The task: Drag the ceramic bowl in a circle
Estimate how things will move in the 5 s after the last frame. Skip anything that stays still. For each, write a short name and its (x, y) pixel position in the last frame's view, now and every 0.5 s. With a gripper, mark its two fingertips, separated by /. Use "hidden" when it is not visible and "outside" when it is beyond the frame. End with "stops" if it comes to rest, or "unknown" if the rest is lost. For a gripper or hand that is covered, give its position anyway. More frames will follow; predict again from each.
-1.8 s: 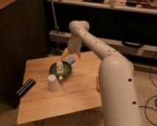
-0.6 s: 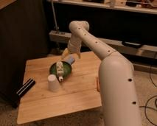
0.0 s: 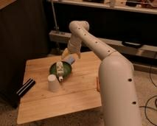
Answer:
green ceramic bowl: (61, 70) (61, 70) (61, 70) (61, 70) (61, 70) (60, 70) (60, 70) (61, 70) (62, 70) (69, 71) (77, 74)
small white labeled bottle: (60, 71) (60, 71) (60, 71) (60, 71) (60, 71) (60, 71) (60, 71) (60, 70) (62, 70) (69, 70) (77, 74)
robot's right gripper: (77, 59)/(62, 60) (78, 59)/(63, 60) (80, 62)/(66, 62) (79, 62)/(66, 62) (78, 66)/(65, 66) (75, 68)/(62, 69) (74, 69)/(65, 70) (74, 70)/(66, 70) (71, 69)/(69, 69) (80, 69)/(78, 69) (90, 75)/(88, 75)

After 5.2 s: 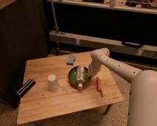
green ceramic bowl: (79, 76) (66, 87) (61, 83) (58, 74) (67, 75) (70, 82) (67, 92) (56, 88) (50, 80) (54, 73) (59, 79)
small white labeled bottle: (80, 76) (66, 88) (60, 83) (57, 74) (66, 75) (69, 83) (66, 93) (54, 90) (49, 81) (53, 74) (58, 80)
white cup: (53, 83) (48, 82) (43, 80) (37, 77) (36, 76) (36, 76) (36, 76) (35, 76) (34, 74) (32, 72) (31, 72)
robot's right gripper: (90, 78)/(88, 78) (76, 84)/(74, 85) (63, 78)/(61, 79) (67, 69)/(65, 70) (80, 73)/(78, 73) (87, 83)/(85, 83) (77, 87)/(75, 88) (62, 81)/(60, 82) (56, 71)/(54, 72) (64, 68)/(62, 69) (79, 71)/(77, 71)

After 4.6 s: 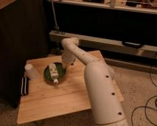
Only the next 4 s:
green ceramic bowl: (55, 72) (60, 80) (65, 89) (65, 91) (57, 84) (49, 78) (54, 75) (62, 74) (67, 74)
small white labeled bottle: (54, 73) (59, 81) (63, 90) (63, 92) (55, 85) (48, 78) (53, 76) (61, 75) (66, 75)
robot's right gripper: (66, 69)/(64, 69) (81, 72)/(79, 72) (84, 82)/(82, 82) (73, 90)/(71, 91) (61, 82)/(59, 83) (59, 72)/(57, 72) (65, 71)/(63, 71) (72, 71)/(70, 71) (86, 74)/(84, 74)

